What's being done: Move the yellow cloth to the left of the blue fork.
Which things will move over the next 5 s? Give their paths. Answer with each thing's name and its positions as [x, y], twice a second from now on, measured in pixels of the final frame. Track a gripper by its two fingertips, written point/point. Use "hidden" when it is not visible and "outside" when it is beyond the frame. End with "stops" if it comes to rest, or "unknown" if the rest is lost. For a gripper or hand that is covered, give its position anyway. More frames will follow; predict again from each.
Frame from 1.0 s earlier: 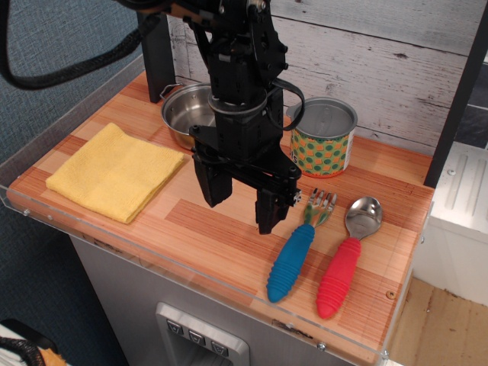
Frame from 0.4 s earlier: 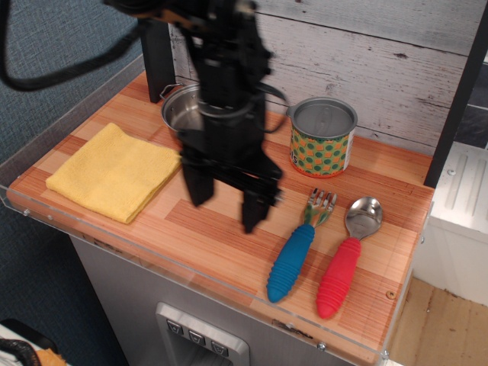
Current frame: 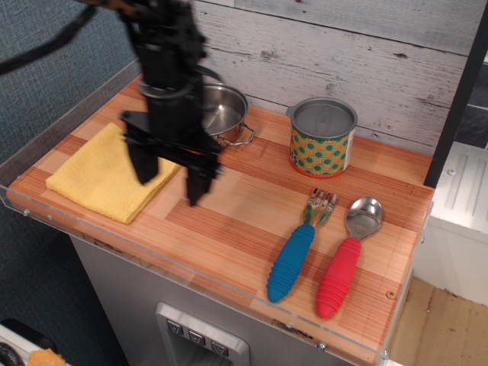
yellow cloth: [116, 173] [116, 173] [116, 173] [116, 173] [125, 179] [148, 188] [180, 200] [209, 209] [225, 216] [216, 214] [206, 213]
black robot gripper: [145, 183]/[192, 205] [106, 161]/[134, 174] [101, 162]/[108, 166] [103, 173]/[109, 176] [111, 181]/[118, 185] [134, 190]/[141, 193] [165, 202]/[173, 205] [194, 210]/[202, 213] [209, 216]/[217, 219] [194, 202]/[221, 209] [180, 188]/[226, 199]

